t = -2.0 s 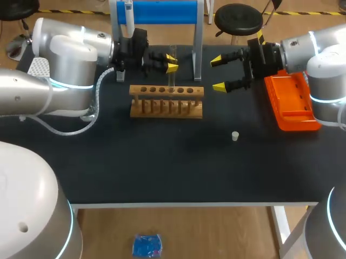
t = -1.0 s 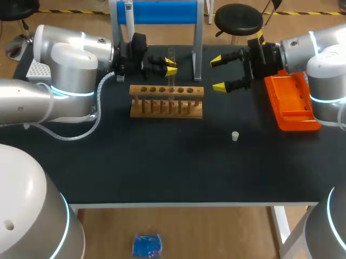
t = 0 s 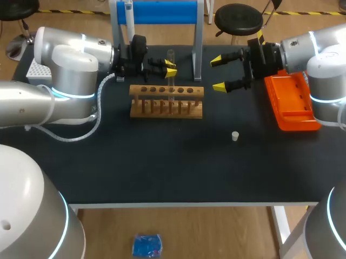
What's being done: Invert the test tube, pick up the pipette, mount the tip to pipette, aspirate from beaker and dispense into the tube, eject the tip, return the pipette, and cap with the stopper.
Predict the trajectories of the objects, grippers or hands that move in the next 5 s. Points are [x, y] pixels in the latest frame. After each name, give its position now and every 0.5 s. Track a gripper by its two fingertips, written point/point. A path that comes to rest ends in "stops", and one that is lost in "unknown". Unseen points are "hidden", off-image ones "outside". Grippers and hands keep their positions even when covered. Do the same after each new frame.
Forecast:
clear glass test tube: [171, 74] [171, 74] [171, 76] [172, 77] [172, 81] stops
robot's left gripper: [175, 67]/[176, 71] [175, 67]/[176, 70] [176, 68]/[177, 72] [176, 70]/[177, 73] [177, 71]/[178, 74] [175, 67]/[179, 79] [173, 63]/[178, 79] [168, 59]/[175, 75] [146, 54]/[157, 69] [122, 49]/[138, 66] [115, 48]/[131, 65]

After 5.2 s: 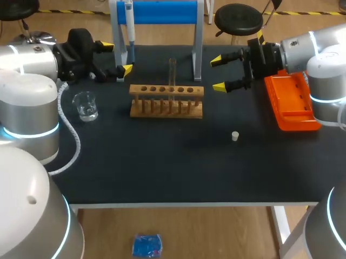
robot's left gripper: [114, 48]/[131, 65] [102, 46]/[119, 63] [60, 49]/[79, 63] [40, 50]/[60, 62] [38, 50]/[58, 60] [38, 51]/[59, 60] [37, 58]/[59, 65] [38, 59]/[60, 64] [42, 59]/[65, 63] [46, 59]/[62, 60] [44, 59]/[60, 59]

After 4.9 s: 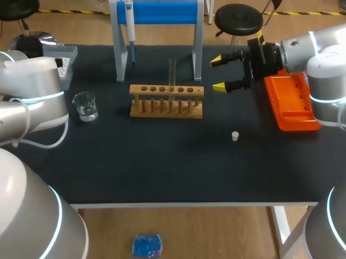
robot's left gripper: [45, 60]/[60, 60] [43, 58]/[60, 59] [43, 60]/[60, 60] [44, 59]/[60, 60] [45, 58]/[60, 60] [46, 59]/[59, 60] [47, 59]/[59, 60] [47, 59]/[57, 60] [51, 60]/[53, 60] stops

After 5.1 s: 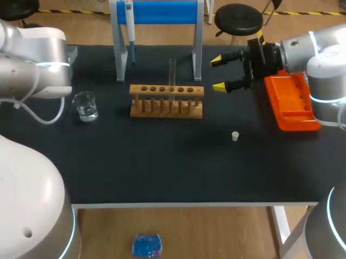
translucent blue pipette tip: hidden hidden hidden hidden [107, 50] [120, 56] [124, 55] [143, 56] [162, 66] [163, 75] [163, 75]
robot's left gripper: [51, 57]/[52, 57] [48, 50]/[50, 51] [48, 41]/[50, 42] [74, 30]/[76, 30] [106, 44]/[107, 45] [121, 48]/[122, 49] [117, 46]/[118, 47] [145, 46]/[146, 48] [165, 55]/[166, 57] [166, 66]/[167, 68] [166, 64]/[166, 66]

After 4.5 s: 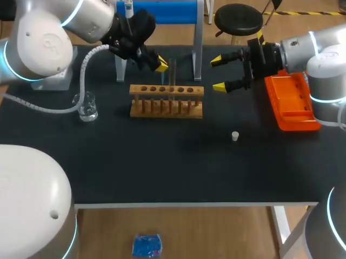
robot's right gripper: [211, 87]/[209, 66] [212, 87]/[210, 66] [236, 89]/[229, 68] [218, 97]/[209, 76] [193, 102]/[185, 81] [175, 99]/[168, 79] [165, 94]/[159, 73] [161, 91]/[156, 70] [159, 83]/[156, 66] [157, 76]/[157, 73] [157, 75]/[156, 74]

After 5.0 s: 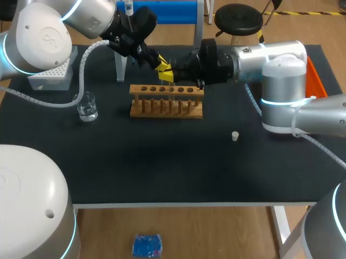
translucent blue pipette tip: [163, 74] [164, 74] [165, 74] [181, 72] [218, 69] [248, 78] [250, 85] [253, 92] [254, 95] stops
robot's left gripper: [166, 65]/[167, 67] [166, 65]/[167, 67] [165, 61]/[168, 70] [163, 56]/[170, 75] [163, 56]/[170, 75] [163, 56]/[170, 75] [163, 56]/[170, 75] [163, 56]/[170, 75] [163, 56]/[170, 75] [149, 49]/[158, 67] [102, 39]/[111, 57]
robot's right gripper: [157, 75]/[156, 74] [158, 75]/[158, 74] [159, 76]/[159, 75] [175, 73]/[175, 72] [212, 70]/[212, 68] [241, 80]/[241, 78] [247, 91]/[246, 89] [248, 96]/[247, 95] stops

